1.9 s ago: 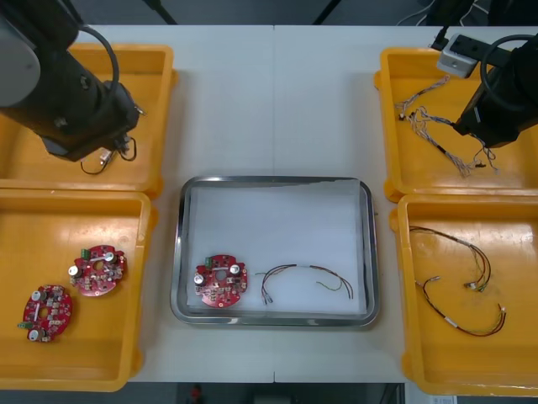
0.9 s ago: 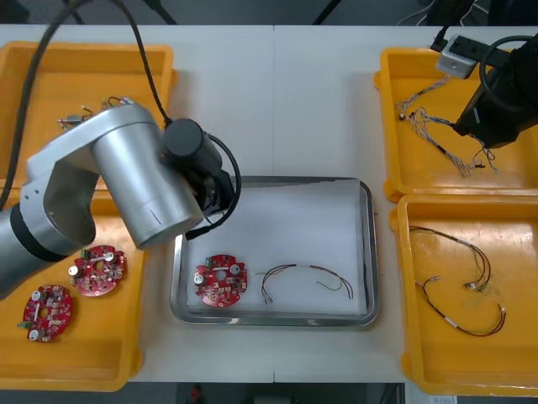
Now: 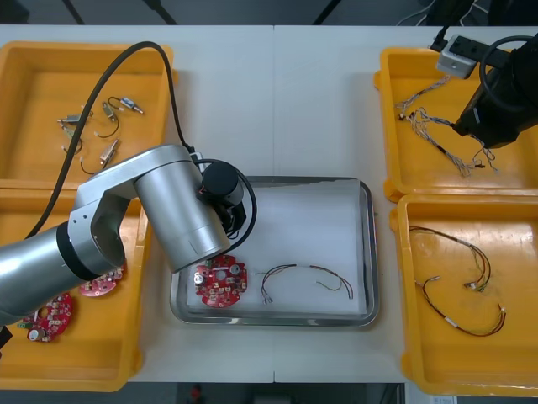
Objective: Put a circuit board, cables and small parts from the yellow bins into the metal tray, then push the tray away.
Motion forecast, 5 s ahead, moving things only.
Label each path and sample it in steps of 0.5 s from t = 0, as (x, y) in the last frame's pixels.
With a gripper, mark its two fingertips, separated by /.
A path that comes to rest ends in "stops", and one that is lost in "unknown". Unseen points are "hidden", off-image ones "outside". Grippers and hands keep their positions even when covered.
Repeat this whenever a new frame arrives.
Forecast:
gray twisted cable bundle: (458, 136) (458, 136) (458, 136) (452, 140) (421, 157) (376, 172) (331, 207) (324, 218) (317, 229) (312, 238) (312, 238)
robot's left gripper: (227, 219)/(208, 225) (235, 229)/(208, 237) (215, 214)/(188, 224) (161, 155)/(132, 171) (105, 141)/(74, 148) (75, 122)/(46, 132) (62, 114)/(34, 123) (50, 110)/(23, 121) (54, 107)/(28, 118) (62, 118)/(40, 133) (74, 120)/(54, 135)
robot's right gripper: (456, 131)/(456, 130) (456, 131)/(456, 130) (456, 131)/(456, 130) (453, 137)/(453, 136) (423, 152)/(423, 152) (375, 169)/(375, 169) (327, 206)/(327, 206) (313, 221)/(313, 218) (315, 232)/(314, 205) (340, 210)/(341, 183) (367, 173)/(378, 150)

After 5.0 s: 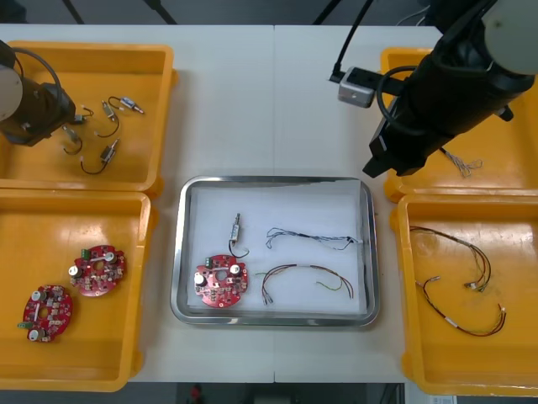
small silver motor with black wire: (71, 138) (71, 138) (71, 138) (71, 139) (71, 140) (66, 134) (50, 119) (90, 125) (132, 141) (193, 178) hidden
robot's left gripper: (74, 120)/(54, 135) (84, 134)/(63, 147) (84, 136)/(63, 148) (80, 142)/(72, 145) (80, 141)/(71, 145) (75, 137)/(65, 141) (62, 122)/(52, 127) (98, 118)/(88, 124) (139, 139)/(130, 147) (199, 175)/(190, 182) (254, 211)/(245, 217)
robot's right gripper: (367, 173)/(378, 150) (430, 170)/(453, 156) (482, 178)/(512, 176) (515, 197)/outside (517, 206)/outside stops

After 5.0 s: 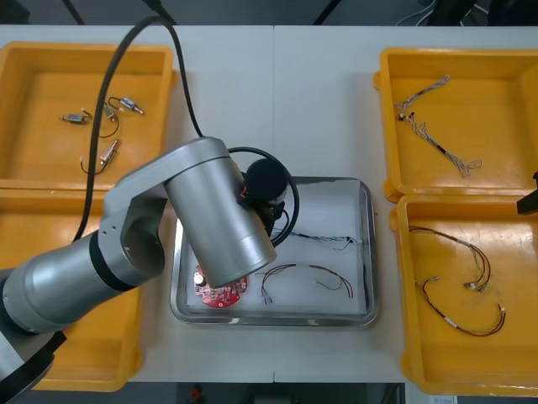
robot's left gripper: (254, 211)/(245, 217) (265, 221)/(256, 226) (267, 224)/(257, 229) (270, 219)/(250, 229) (263, 207)/(241, 220) (206, 169)/(176, 179) (94, 169)/(58, 176) (47, 187)/(12, 194) (32, 207)/outside (35, 224)/(3, 226) (27, 218)/outside
robot's right gripper: (517, 210)/outside (518, 210)/outside (518, 210)/outside (518, 210)/outside (518, 210)/outside (518, 210)/outside (518, 210)/outside (518, 212)/outside (467, 216)/(497, 213) (399, 236)/(422, 222) (338, 265)/(350, 240)

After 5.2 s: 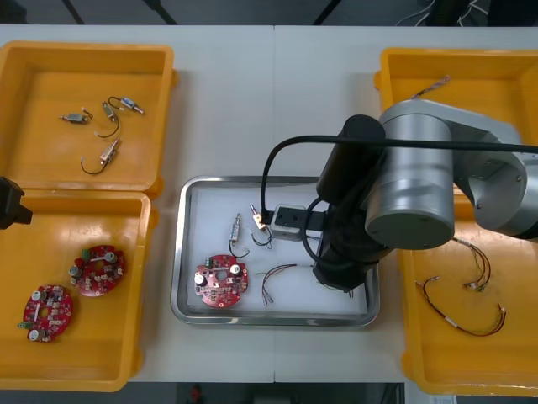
small silver motor with black wire: (237, 235) (237, 235) (237, 235) (237, 235) (238, 233) (238, 209) (239, 184) (240, 153) (242, 121) (241, 91) (235, 72)
small silver motor with black wire: (260, 225) (260, 225) (260, 225) (260, 225) (261, 224) (261, 199) (261, 173) (262, 143) (264, 113) (262, 83) (256, 65)
gray twisted cable bundle: (312, 239) hidden (312, 239) (312, 239) (312, 239) (312, 213) (312, 186) (312, 155) (311, 125) (308, 96) (300, 76)
metal tray with white liner: (275, 251) (275, 251) (275, 251) (275, 251) (275, 250) (275, 223) (275, 196) (276, 164) (276, 132) (274, 102) (268, 81)
round red circuit board: (221, 281) (221, 281) (221, 281) (221, 281) (221, 278) (223, 252) (224, 226) (226, 192) (227, 159) (226, 126) (222, 106)
red, black and yellow cable: (306, 281) hidden hidden (306, 281) (306, 281) (306, 253) (305, 225) (304, 192) (304, 159) (300, 128) (295, 107)
robot's right gripper: (324, 277)/(330, 249) (291, 308)/(293, 277) (285, 322)/(286, 291) (281, 331)/(283, 301) (276, 325)/(277, 314) (276, 309)/(277, 298) (279, 265)/(279, 256) (282, 224)/(282, 216) (280, 196)/(280, 188) (274, 157)/(274, 150) (267, 133)/(267, 126)

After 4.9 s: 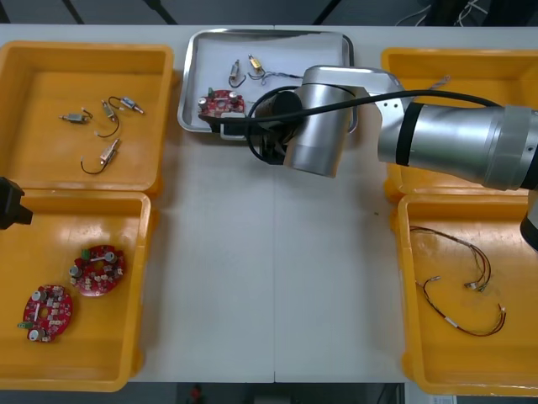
robot's right gripper: (266, 135)/(267, 129) (270, 124)/(270, 118) (276, 138)/(277, 113) (283, 135)/(287, 109) (323, 124)/(336, 98) (400, 136)/(422, 118) (486, 155)/(515, 148) (511, 191)/outside (515, 213)/outside (513, 219)/outside (508, 221)/outside

